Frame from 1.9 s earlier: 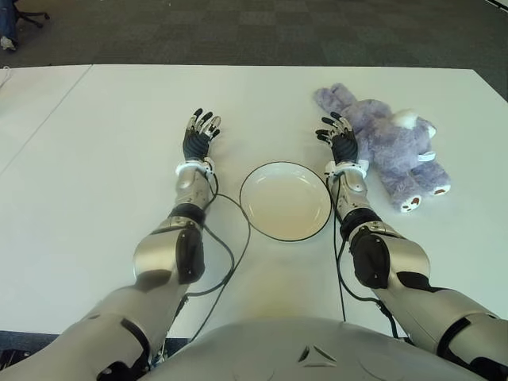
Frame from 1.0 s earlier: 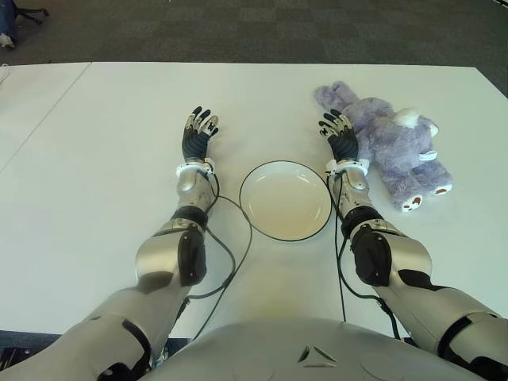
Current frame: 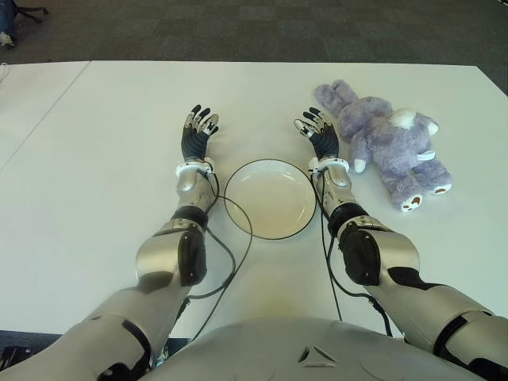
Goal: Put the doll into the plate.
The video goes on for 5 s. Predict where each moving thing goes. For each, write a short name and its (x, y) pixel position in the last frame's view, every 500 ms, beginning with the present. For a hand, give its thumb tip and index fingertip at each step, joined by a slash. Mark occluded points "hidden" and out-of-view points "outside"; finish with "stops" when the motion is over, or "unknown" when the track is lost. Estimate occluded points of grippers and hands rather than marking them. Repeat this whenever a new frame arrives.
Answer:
hand on the right: (295, 121)/(310, 109) (298, 106)/(314, 91) (301, 93)/(317, 76) (308, 77)/(323, 58) (325, 42)/(345, 16) (335, 25)/(359, 0) (352, 27)/(380, 0) (366, 30)/(401, 0) (378, 46)/(409, 0) (386, 73)/(407, 10) (385, 112)/(394, 42)

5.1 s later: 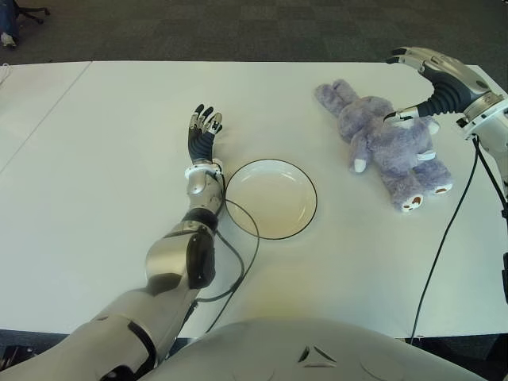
purple plush rabbit: (391, 144) (391, 144) (389, 144) (388, 145) (390, 145) (393, 143) (396, 140) (399, 139) (401, 138) (399, 140) (395, 141)
hand on the left: (220, 113)/(202, 106) (220, 113)/(202, 106) (221, 113)/(202, 106) (222, 113)/(203, 106) (222, 114)/(204, 106) (223, 114)/(204, 106) (223, 114)/(205, 106) (223, 114)/(205, 106) (223, 114)/(205, 106) (230, 110)/(215, 107) (234, 108)/(221, 109)
hand on the right: (384, 120)/(391, 52) (374, 154)/(375, 90) (370, 169)/(369, 110) (369, 176)/(369, 117) (371, 172)/(375, 115) (378, 164)/(387, 108) (385, 155)/(398, 101) (392, 150)/(408, 99) (399, 151)/(417, 104) (396, 156)/(414, 113) (395, 158)/(405, 119)

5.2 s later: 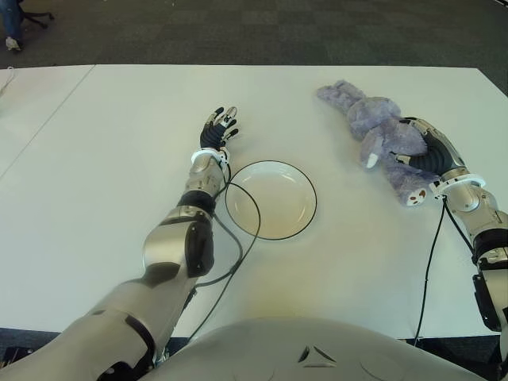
purple plush rabbit: (393, 141) (391, 141) (391, 141) (386, 138) (381, 134) (384, 128) (389, 126) (384, 143) (376, 155) stops
hand on the right: (396, 157)/(402, 119) (398, 152)/(401, 119) (398, 150)/(400, 118) (396, 146)/(398, 112) (394, 140)/(396, 105) (400, 124)/(403, 88) (407, 107)/(407, 72) (412, 92)/(408, 59) (401, 90)/(394, 61) (387, 98)/(378, 73) (371, 136)/(361, 110)

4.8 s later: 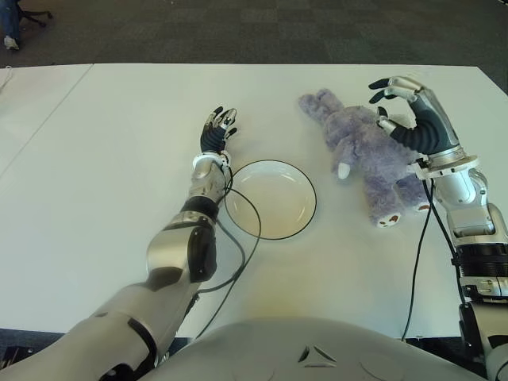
purple plush rabbit: (375, 156) (376, 156) (379, 157) (381, 157) (383, 157) (384, 155) (386, 154) (386, 154) (386, 154) (391, 154) (395, 154)
hand on the right: (380, 108)/(369, 86) (356, 179)/(348, 146) (358, 185)/(347, 143) (359, 190)/(347, 141) (358, 188)/(348, 138) (360, 179)/(354, 128) (368, 166)/(365, 114) (375, 160)/(376, 105) (383, 153)/(387, 96) (391, 160)/(395, 109) (396, 168)/(402, 121)

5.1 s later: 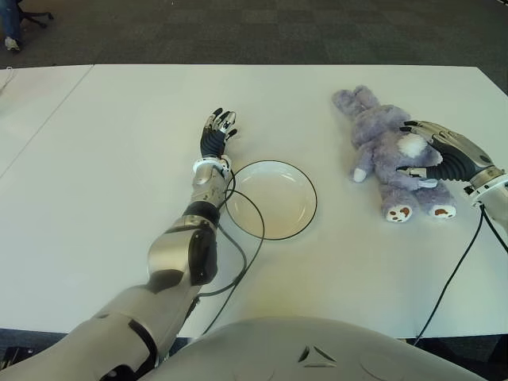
purple plush rabbit: (395, 154) (395, 154) (395, 153) (384, 150) (373, 147) (363, 146) (348, 145) (343, 145) (339, 144) (337, 142) (336, 138)
hand on the right: (396, 169)/(404, 123) (392, 166)/(405, 122) (391, 164)/(408, 120) (378, 162)/(392, 121) (364, 159)/(376, 122) (362, 150)/(370, 120) (352, 145)/(356, 117) (349, 144)/(354, 116) (346, 142)/(351, 114) (346, 138)/(350, 110) (347, 133)/(350, 104)

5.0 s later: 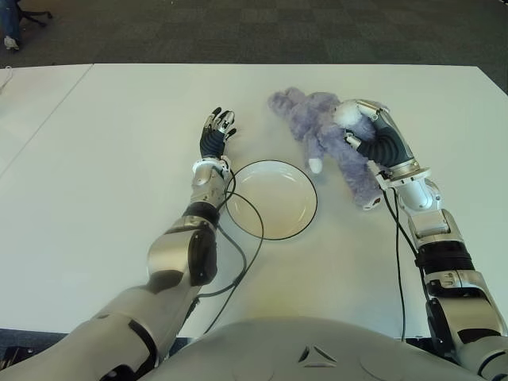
purple plush rabbit: (336, 138) (333, 131) (331, 127) (323, 123) (313, 120) (308, 113) (302, 105) (295, 108) (287, 113) (275, 121) (274, 128)
hand on the left: (232, 113)/(219, 109) (232, 112)/(219, 109) (232, 112)/(219, 109) (232, 112)/(219, 109) (232, 112)/(220, 109) (232, 112)/(220, 109) (231, 112)/(221, 109) (230, 112)/(220, 109) (220, 114)/(208, 109) (200, 117)/(184, 110) (188, 118)/(170, 111)
hand on the right: (347, 133)/(350, 104) (352, 121)/(355, 91) (354, 113)/(356, 83) (346, 110)/(347, 77) (335, 107)/(336, 72) (328, 99)/(328, 63) (320, 89)/(319, 51) (309, 90)/(307, 51) (300, 95)/(295, 57) (294, 100)/(288, 61) (293, 105)/(287, 69)

